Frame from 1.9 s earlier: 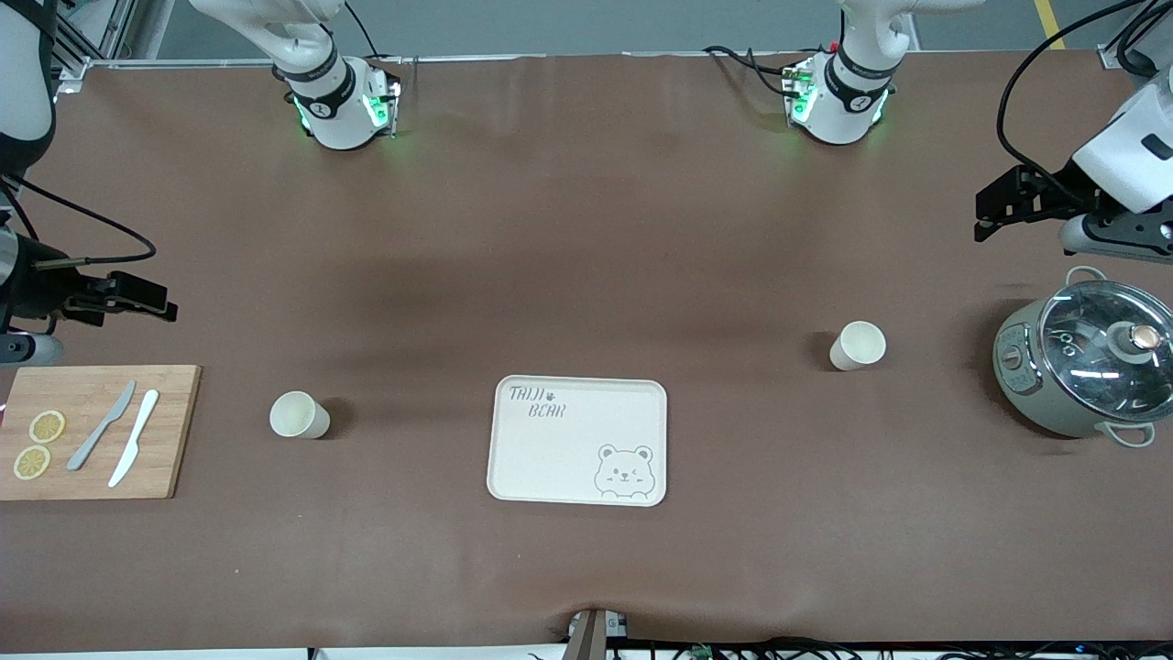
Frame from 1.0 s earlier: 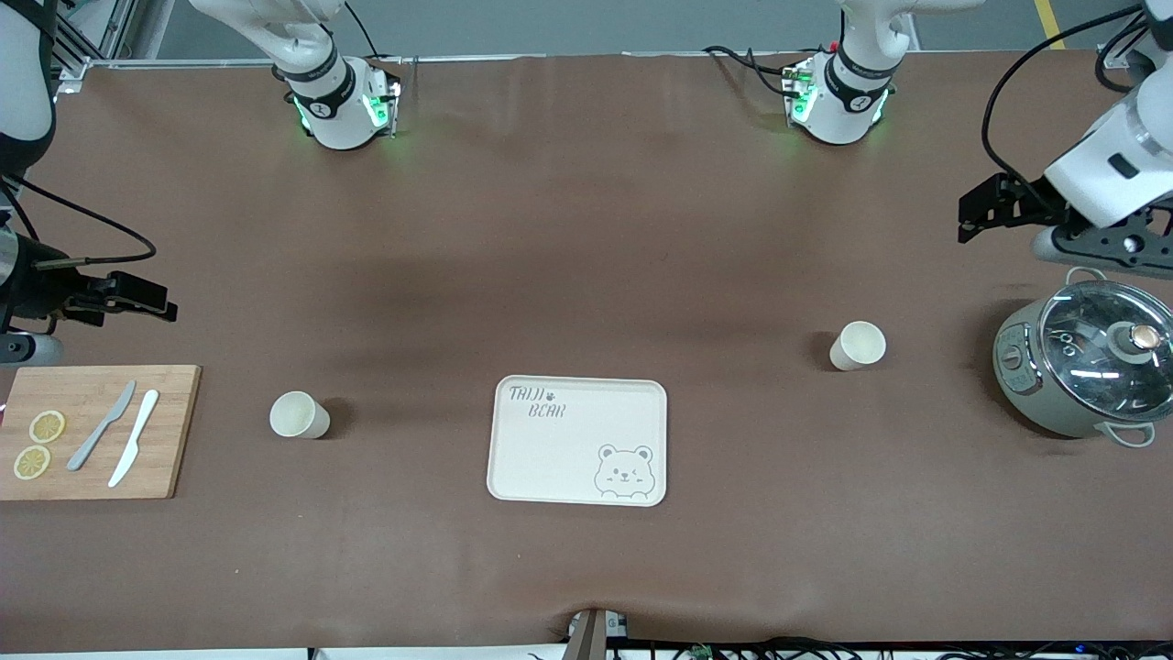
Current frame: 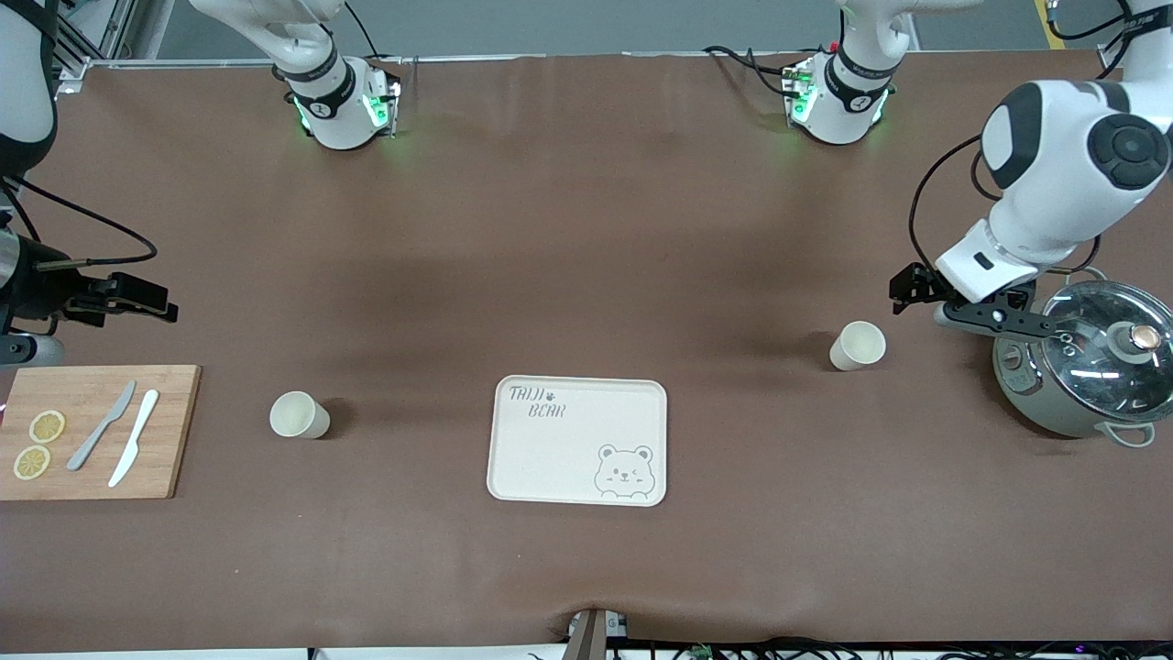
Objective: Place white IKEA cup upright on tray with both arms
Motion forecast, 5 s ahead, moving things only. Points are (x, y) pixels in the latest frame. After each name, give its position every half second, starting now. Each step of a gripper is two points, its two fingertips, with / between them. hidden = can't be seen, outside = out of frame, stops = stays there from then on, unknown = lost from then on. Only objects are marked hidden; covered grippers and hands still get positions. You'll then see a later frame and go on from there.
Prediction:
white cup: (858, 346) (858, 346) (858, 346) (858, 346) (858, 346) (858, 347) (862, 359) (842, 376) (807, 378) (743, 382) (676, 394)
robot's left gripper: (899, 308)/(960, 320) (891, 319)/(947, 330) (876, 338)/(928, 348) (863, 347)/(914, 357) (859, 348)/(904, 357) (873, 354)/(884, 356) (879, 365)/(882, 365) (863, 382)/(866, 383) (830, 381)/(833, 381) (759, 385)/(763, 385) (688, 393)/(691, 393)
robot's right gripper: (108, 320)/(174, 315) (118, 350)/(184, 346) (137, 386)/(200, 382) (156, 410)/(215, 406) (190, 431)/(246, 425) (221, 437)/(274, 429) (217, 436)/(270, 426) (222, 435)/(275, 425) (228, 436)/(280, 425) (239, 431)/(290, 421) (246, 429)/(297, 419)

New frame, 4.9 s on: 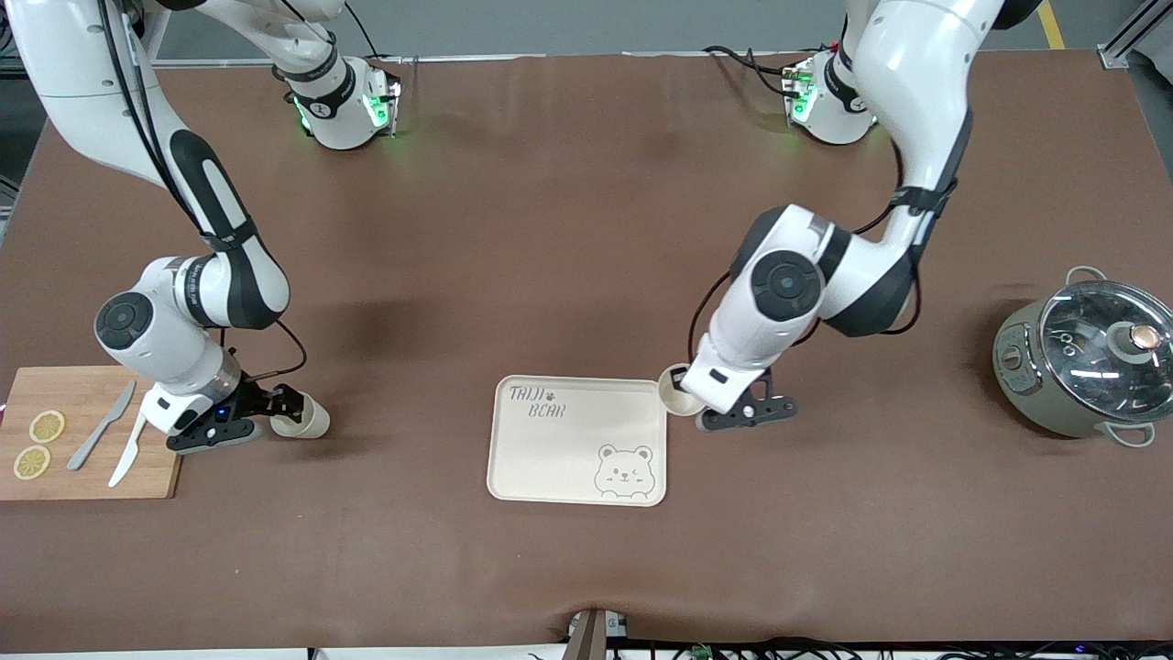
white cup: (299, 416) (299, 416) (299, 416) (299, 419) (299, 420) (295, 420) (290, 419) (317, 416) (379, 416) (466, 416) (508, 418)
white cup: (682, 391) (662, 402) (641, 414) (629, 423) stops
robot's left gripper: (701, 389)/(704, 389) (664, 411)/(667, 410) (649, 418)/(651, 417) (645, 421)/(648, 420) (644, 421)/(646, 421) (638, 424)/(654, 420) (621, 423)/(670, 413) (673, 415)/(728, 403) (772, 422)/(835, 417) (868, 436)/(931, 438) (888, 452)/(950, 454)
robot's right gripper: (246, 429)/(296, 419) (247, 430)/(297, 420) (263, 429)/(290, 423) (278, 428)/(285, 427) (282, 429)/(284, 429) (279, 431)/(282, 430) (268, 428)/(270, 427) (291, 419)/(294, 419) (361, 416)/(363, 417) (459, 412)/(461, 412) (501, 416)/(503, 417)

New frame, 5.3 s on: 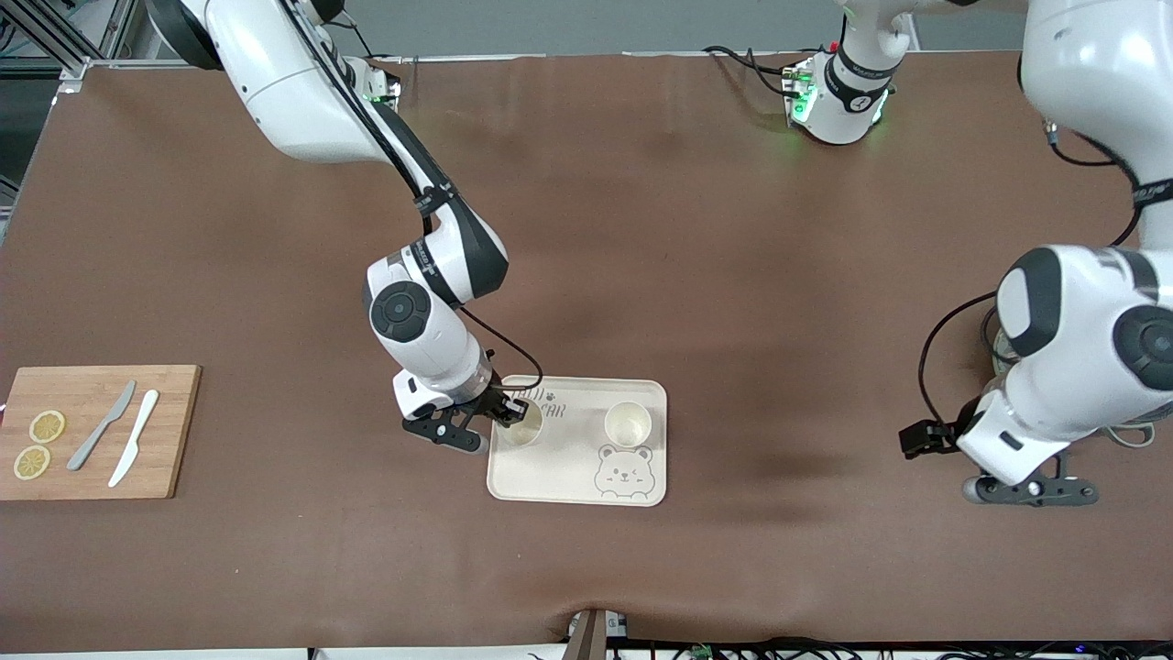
robot's left gripper: (911, 451)/(975, 452) (942, 395)/(1013, 395) (968, 321)/(1045, 319) (985, 255)/(1066, 253) (991, 236)/(1074, 242) (1008, 232)/(1093, 238) (1006, 213)/(1093, 225) (1001, 210)/(1085, 222) stops
robot's right gripper: (506, 421)/(508, 421) (516, 421)/(518, 422) (519, 423)/(522, 424) (517, 423)/(522, 425) (498, 418)/(537, 429) (491, 419)/(537, 432) (474, 398)/(524, 414) (401, 358)/(459, 373) (261, 331)/(325, 339) (139, 326)/(206, 327) (73, 325)/(145, 325)

